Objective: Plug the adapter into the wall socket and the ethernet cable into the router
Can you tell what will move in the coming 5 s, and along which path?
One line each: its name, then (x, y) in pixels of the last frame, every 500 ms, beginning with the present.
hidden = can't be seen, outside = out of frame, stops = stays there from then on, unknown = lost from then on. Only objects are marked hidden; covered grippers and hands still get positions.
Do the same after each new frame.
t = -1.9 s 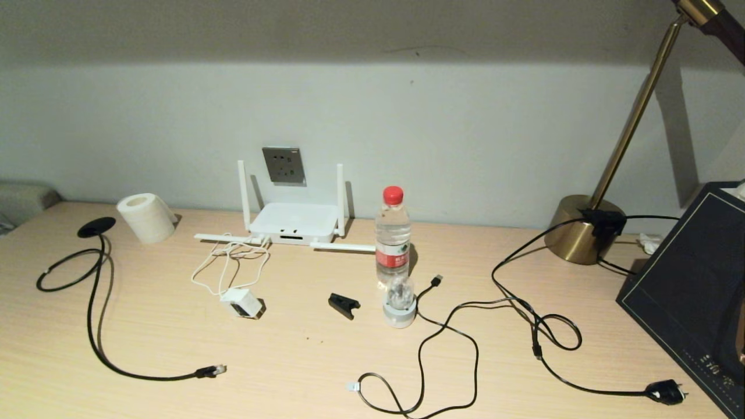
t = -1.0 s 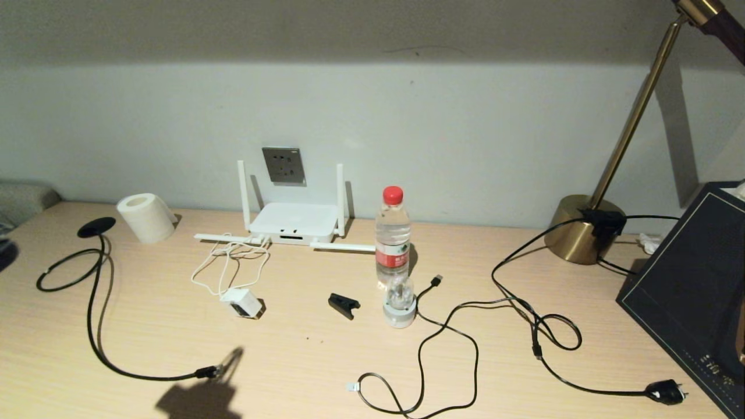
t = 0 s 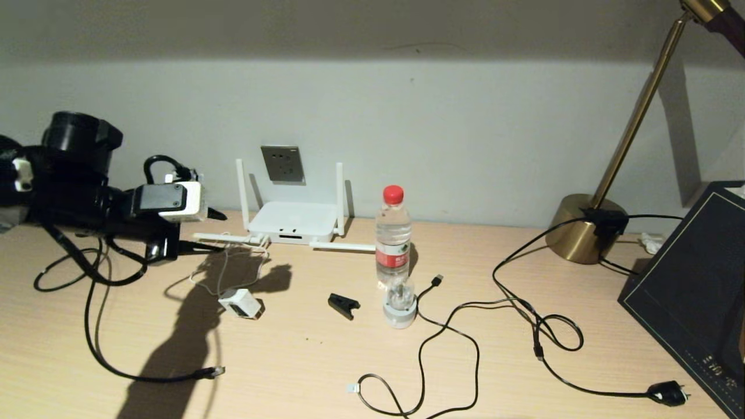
white power adapter: (241, 303) (241, 303) (241, 303) (241, 303) (241, 303) (241, 303) (241, 303) (241, 304) (238, 305) (179, 297) (177, 255)
robot's left gripper: (207, 229) (211, 276) (207, 296) (220, 292) (230, 291) (232, 294) (233, 296) (234, 299) (229, 300) (159, 287) (152, 257)

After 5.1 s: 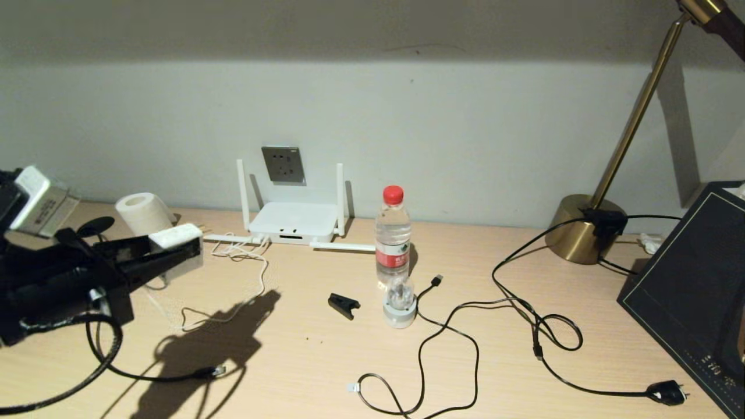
white power adapter: (177, 249) (191, 199) (240, 192) (259, 184) (265, 180) (263, 179) (266, 179) (269, 178) (270, 176) stops
robot's left gripper: (152, 251) (176, 203) (233, 195) (253, 187) (259, 180) (260, 178) (264, 178) (267, 177) (268, 175) stops

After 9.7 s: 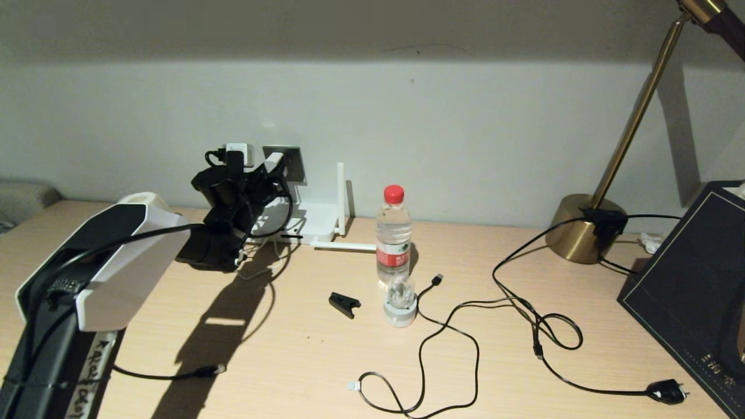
robot's left gripper: (271, 162) (272, 164) (274, 168) (275, 169) (274, 168) (274, 166) (273, 165) (275, 168) (274, 167) (272, 163) (250, 125)

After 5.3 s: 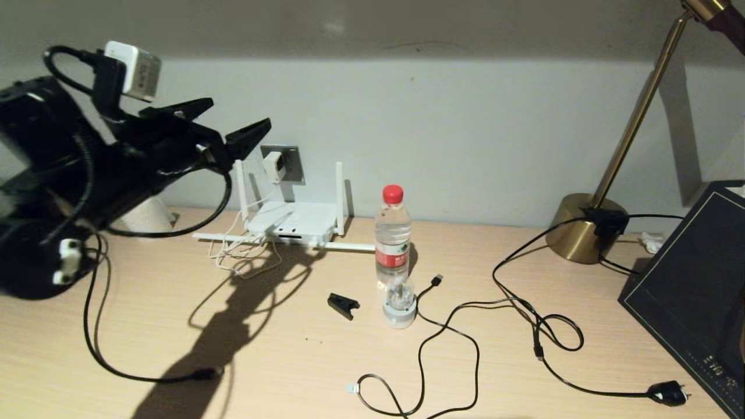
robot's left gripper: (224, 116) (157, 338) outside (149, 386) (164, 385) (174, 382) (177, 380) (178, 381) (179, 381) (180, 384) (177, 388)

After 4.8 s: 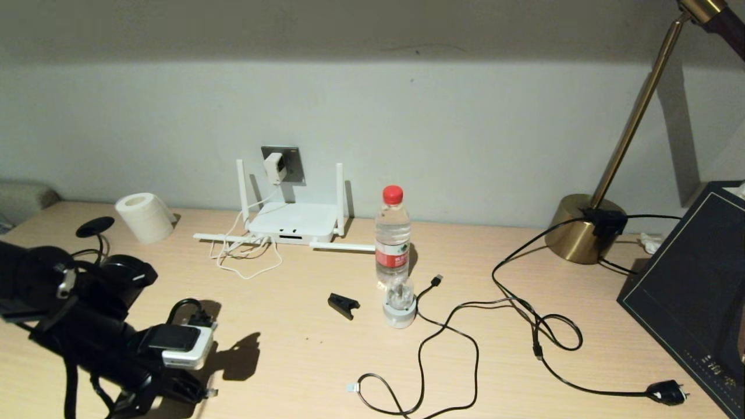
black ethernet cable: (98, 328) (115, 307) (144, 280) (167, 265) (190, 251) (215, 242) (234, 243) (244, 247) (249, 248) (251, 251) (257, 254)
robot's left gripper: (178, 392) (197, 364) (252, 305) (261, 297) (302, 237) (351, 218) (369, 219) (384, 228) (390, 228) (391, 229) (401, 240)
robot's right gripper: outside outside outside outside (734, 310) (525, 258) (468, 266) (453, 249) (444, 247) stops

